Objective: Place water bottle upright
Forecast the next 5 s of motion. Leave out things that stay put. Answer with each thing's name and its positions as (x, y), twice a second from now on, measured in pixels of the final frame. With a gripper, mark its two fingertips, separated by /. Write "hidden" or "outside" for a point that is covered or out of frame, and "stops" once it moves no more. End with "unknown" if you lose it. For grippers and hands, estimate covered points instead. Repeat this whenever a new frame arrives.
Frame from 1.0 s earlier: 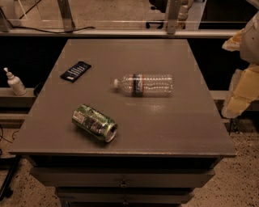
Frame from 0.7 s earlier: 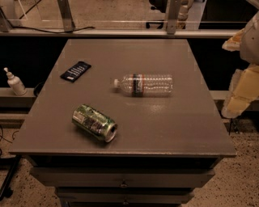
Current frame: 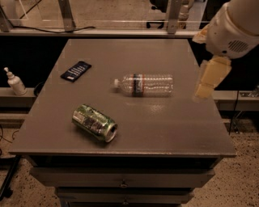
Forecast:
clear plastic water bottle: (145, 85) (145, 85) (145, 85) (145, 85) (145, 85) (146, 84) (148, 82) (149, 74) (151, 66) (152, 61) (153, 56)
robot gripper with yellow fingers: (196, 99)/(194, 39) (172, 93)/(170, 40) (145, 95)/(145, 46) (131, 99)/(133, 55) (124, 103)/(128, 63) (125, 100)/(130, 69) (128, 93)/(131, 76) (129, 82)/(131, 66) (128, 70)/(131, 55) (131, 58)/(134, 45) (134, 47)/(138, 36)

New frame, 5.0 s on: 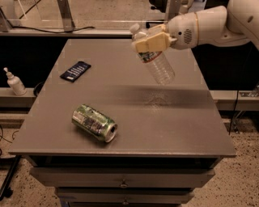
clear plastic water bottle: (153, 56) (158, 57) (162, 59) (162, 60) (165, 63) (168, 67) (172, 72) (171, 77) (170, 80) (170, 80) (168, 81)
robot gripper with yellow fingers: (134, 47)/(138, 36) (141, 46)/(146, 36) (149, 45)/(153, 36) (150, 46)/(155, 36) (156, 48)/(161, 39) (163, 53)/(168, 43) (169, 60)/(173, 49) (168, 66)/(172, 55) (167, 69)/(171, 58) (167, 72)/(171, 58) (173, 83)/(173, 56)

